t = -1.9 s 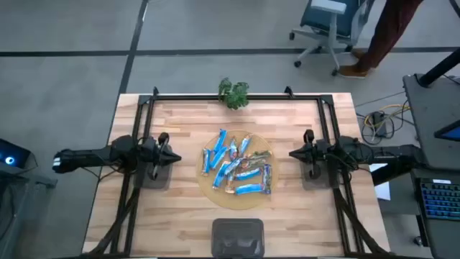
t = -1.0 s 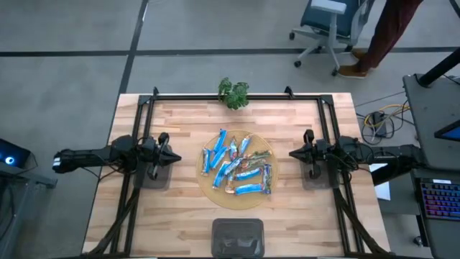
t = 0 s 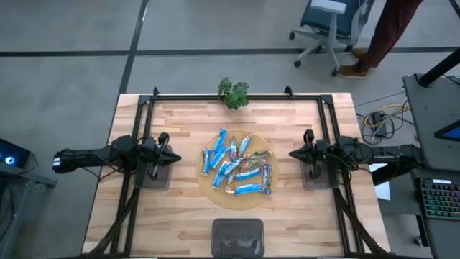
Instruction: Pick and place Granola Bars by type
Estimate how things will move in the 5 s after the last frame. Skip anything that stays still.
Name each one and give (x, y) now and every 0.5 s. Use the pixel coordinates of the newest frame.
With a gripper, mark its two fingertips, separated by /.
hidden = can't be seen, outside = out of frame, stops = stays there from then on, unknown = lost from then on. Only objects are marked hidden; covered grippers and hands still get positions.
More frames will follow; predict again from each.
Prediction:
robot's left gripper: (183, 160)/(183, 160) (183, 160)/(183, 160) (183, 160)/(183, 160) (183, 158)/(183, 158) (180, 147)/(180, 147) (160, 129)/(160, 129) (156, 111)/(156, 111) (174, 106)/(174, 106) (189, 110)/(189, 110) (187, 114)/(187, 114) (189, 113)/(189, 117)
robot's right gripper: (289, 154)/(289, 154) (289, 154)/(289, 154) (289, 154)/(289, 154) (289, 154)/(289, 154) (291, 145)/(291, 145) (315, 124)/(315, 124) (323, 104)/(323, 104) (312, 107)/(312, 107) (297, 114)/(297, 114) (284, 119)/(284, 119) (275, 125)/(276, 122)

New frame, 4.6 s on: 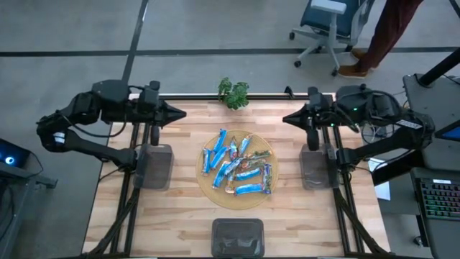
robot's left gripper: (188, 114)/(188, 114) (190, 113)/(190, 118) (196, 118)/(197, 126) (194, 119)/(195, 126) (193, 120)/(194, 127) (193, 121)/(194, 128) (190, 121)/(191, 128) (171, 110)/(172, 117) (165, 111)/(166, 118) (160, 117)/(160, 119) (158, 117)/(158, 118)
robot's right gripper: (282, 121)/(282, 121) (275, 126)/(276, 121) (270, 137)/(270, 126) (262, 152)/(261, 141) (258, 162)/(255, 151) (254, 165)/(251, 155) (254, 166)/(252, 157) (253, 166)/(250, 157) (253, 168)/(250, 159) stops

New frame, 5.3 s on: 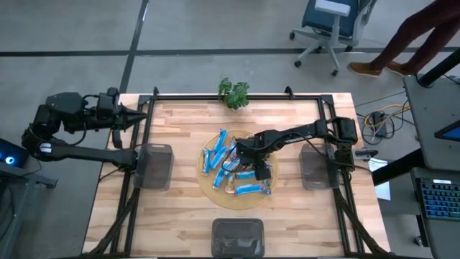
blue and silver granola bar: (251, 163) (248, 164) (236, 162) (223, 155) (210, 148) (202, 143) (202, 141) (201, 139) (200, 136) (199, 132) (194, 132)
robot's left gripper: (158, 117)/(158, 118) (158, 117)/(158, 118) (158, 117)/(158, 117) (155, 115)/(155, 115) (153, 114)/(153, 114) (156, 115)/(156, 115) (182, 121)/(183, 126) (193, 122)/(193, 132) (192, 125)/(191, 135) (198, 124)/(198, 133) (204, 125)/(204, 133)
robot's right gripper: (254, 168)/(253, 163) (255, 168)/(255, 165) (248, 165)/(248, 164) (224, 158)/(224, 157) (205, 153)/(206, 151) (198, 146)/(198, 145) (197, 144)/(197, 143) (198, 140)/(198, 139) (197, 136)/(197, 135) stops

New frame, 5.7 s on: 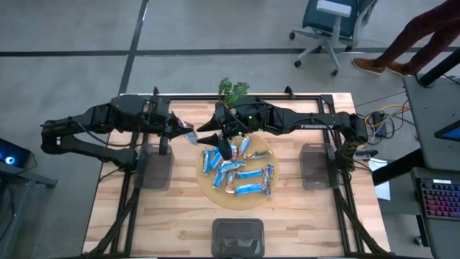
blue and silver granola bar: (187, 132) (157, 143) (155, 156) (158, 165) stops
robot's left gripper: (192, 127)/(192, 128) (163, 142)/(163, 142) (157, 156)/(157, 157) (155, 160)/(156, 165) (179, 147)/(180, 152) (188, 137)/(188, 139) (193, 140)/(193, 142) (199, 141)/(200, 147) (212, 144)/(215, 149) (218, 151)/(222, 156) (216, 155)/(220, 160)
robot's right gripper: (198, 140)/(198, 131) (206, 147)/(206, 136) (206, 145)/(206, 135) (206, 146)/(206, 135) (217, 152)/(217, 142) (231, 151)/(230, 142) (245, 154)/(245, 148) (251, 160)/(251, 149) (260, 155)/(259, 145) (267, 143)/(267, 132) (274, 143)/(273, 131)

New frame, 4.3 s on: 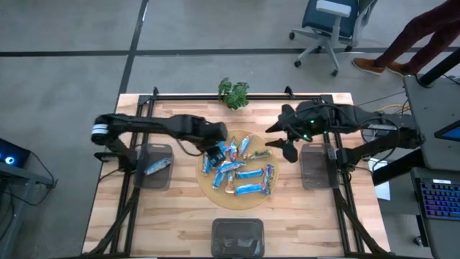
robot's left gripper: (214, 149)/(217, 154) (218, 154)/(222, 159) (217, 155)/(221, 159) (217, 157)/(222, 161) (215, 158)/(220, 161) (224, 156)/(229, 160) (228, 156)/(233, 160) (224, 156)/(229, 160) (221, 155)/(226, 159) (212, 150)/(222, 157) (215, 151)/(225, 157)

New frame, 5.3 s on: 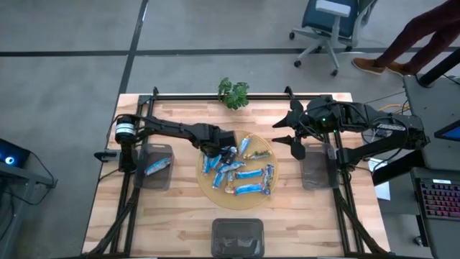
blue wrapped granola bar: (218, 157) (219, 158) (218, 158) (213, 153) (207, 147) (187, 150) (164, 161) (156, 167) (157, 170) stops
robot's left gripper: (214, 153)/(223, 158) (216, 156)/(225, 160) (217, 159)/(222, 162) (218, 158)/(219, 159) (211, 143)/(212, 144) (187, 144)/(188, 145) (168, 156)/(169, 157) (157, 160)/(158, 160) (153, 161)/(160, 163) (164, 157)/(166, 158) (194, 149)/(194, 149)

